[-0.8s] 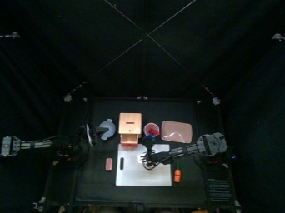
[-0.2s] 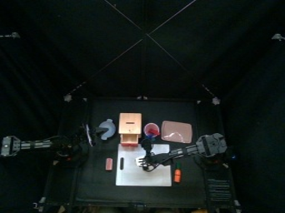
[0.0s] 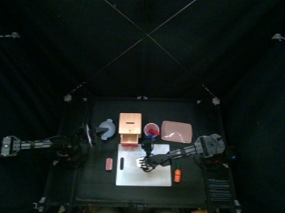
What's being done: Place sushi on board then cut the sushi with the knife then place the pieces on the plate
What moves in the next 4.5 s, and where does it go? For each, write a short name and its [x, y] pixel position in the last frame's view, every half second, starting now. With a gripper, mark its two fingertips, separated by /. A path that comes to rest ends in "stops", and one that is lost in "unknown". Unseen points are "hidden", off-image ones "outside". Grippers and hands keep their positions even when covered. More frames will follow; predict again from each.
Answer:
red plastic knife: [154, 132] [154, 132] [154, 132] [154, 132] [154, 132] [154, 132] hidden hidden [151, 131] [147, 135]
robot's left gripper: [107, 130]/[107, 130] [107, 130]/[107, 130] [108, 130]/[108, 130] [108, 129]/[108, 129] [107, 128]/[107, 128] [107, 128]/[107, 128] [107, 128]/[107, 128] [107, 127]/[107, 127] [115, 131]/[115, 134] [125, 134]/[125, 144]
robot's right gripper: [141, 163]/[150, 162] [139, 160]/[148, 158] [156, 160]/[164, 154] [164, 140]/[169, 131] [160, 138]/[161, 129] [156, 138]/[156, 129] [156, 134]/[156, 132] [161, 122]/[161, 120] [159, 132]/[159, 130] [153, 136]/[154, 134]

